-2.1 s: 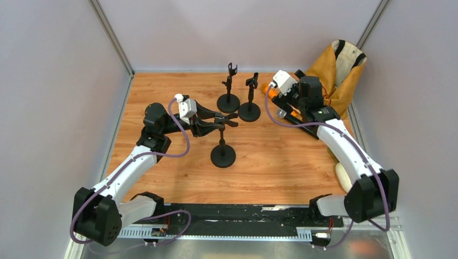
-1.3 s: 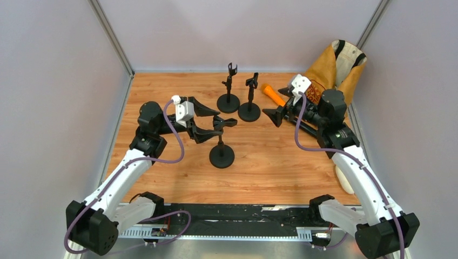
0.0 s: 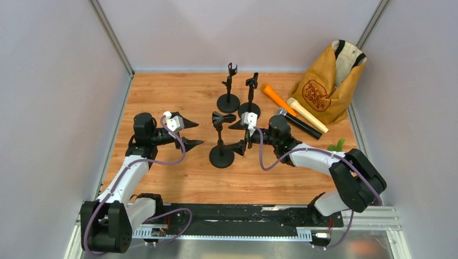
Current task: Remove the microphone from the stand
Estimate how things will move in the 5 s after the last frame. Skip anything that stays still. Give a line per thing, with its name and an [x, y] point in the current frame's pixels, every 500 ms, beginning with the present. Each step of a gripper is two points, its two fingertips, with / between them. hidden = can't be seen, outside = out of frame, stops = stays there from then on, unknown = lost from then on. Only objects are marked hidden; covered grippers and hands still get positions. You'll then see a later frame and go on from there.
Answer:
black microphone stand with round base: [223, 142] [222, 142] [223, 139] [225, 131] [229, 117] [230, 125] [231, 125] [231, 119] [228, 112] [229, 115] [231, 129]
robot's left gripper: [198, 125]/[203, 141] [201, 126]/[204, 140] [201, 124]/[205, 138] [205, 111]/[208, 127] [228, 122]/[227, 139] [234, 127]/[232, 140] [235, 136]/[235, 138] [233, 129]/[234, 131] [231, 123]/[232, 125] [232, 127]/[233, 129] [234, 140]/[234, 142]
robot's right gripper: [224, 146]/[228, 128] [218, 146]/[223, 134] [219, 142]/[220, 140] [222, 131]/[223, 128] [225, 120]/[226, 116] [227, 129]/[228, 126] [228, 129]/[229, 125] [228, 122]/[233, 110] [226, 117]/[228, 114] [227, 119]/[229, 116] [231, 132]/[231, 128]

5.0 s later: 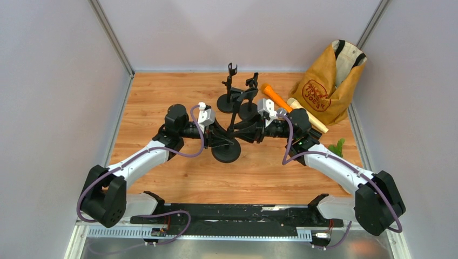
black microphone stand with round base: [231, 129] [231, 124] [231, 121] [232, 120] [231, 118] [231, 118] [231, 119] [233, 125] [234, 129] [232, 124] [231, 120]
robot's left gripper: [234, 139]/[234, 142] [234, 137]/[234, 139] [232, 126]/[233, 129] [233, 128]/[234, 130] [232, 128]/[233, 130] [232, 127]/[233, 129] [232, 127]/[233, 130] [235, 137]/[235, 139] [235, 134]/[236, 136] [233, 127]/[234, 129] [233, 128]/[234, 130]
robot's right gripper: [231, 131]/[231, 127] [232, 131]/[234, 119] [233, 115]/[240, 105] [232, 114]/[236, 108] [235, 121]/[238, 113] [231, 124]/[234, 117] [228, 123]/[230, 121] [232, 131]/[232, 128] [232, 131]/[235, 120] [231, 122]/[234, 116] [229, 122]/[231, 119]

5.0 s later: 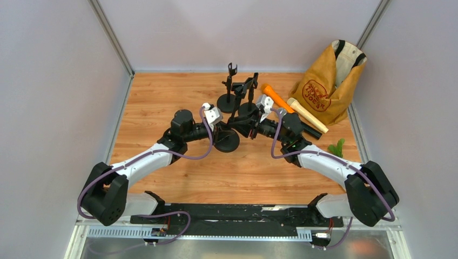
black microphone stand with round base: [231, 119] [233, 129] [233, 133] [231, 132] [230, 132] [231, 134] [232, 137] [232, 136] [232, 134] [236, 132] [258, 122]
robot's left gripper: [234, 129]/[235, 131] [236, 138]/[237, 141] [236, 136]/[237, 139] [233, 128]/[234, 131] [234, 129]/[235, 131] [234, 131]/[235, 133] [237, 139]/[237, 141] [236, 135]/[237, 138] [236, 134]/[237, 137] [235, 131]/[238, 141] [236, 128]/[239, 143]
robot's right gripper: [229, 123]/[231, 120] [231, 133]/[231, 129] [232, 129]/[234, 121] [231, 122]/[233, 117] [226, 128]/[230, 121] [226, 128]/[228, 124] [229, 136]/[229, 131] [230, 128]/[233, 119] [228, 127]/[230, 121] [230, 126]/[231, 122] [254, 110]/[255, 106]

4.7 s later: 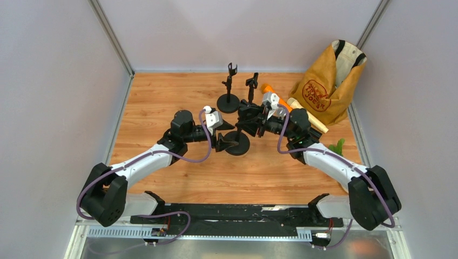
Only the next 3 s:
black microphone stand with round base: [240, 131] [270, 116] [285, 124] [288, 127] stops
robot's left gripper: [235, 128]/[238, 142] [236, 128]/[239, 143] [236, 129]/[239, 144] [236, 128]/[239, 144] [236, 128]/[239, 144] [235, 125]/[238, 142] [187, 89]/[198, 105]
robot's right gripper: [236, 123]/[238, 119] [263, 107]/[265, 103] [278, 118]/[281, 114] [284, 120]/[286, 117] [284, 120]/[286, 116] [296, 122]/[307, 107] [306, 128]/[323, 110]

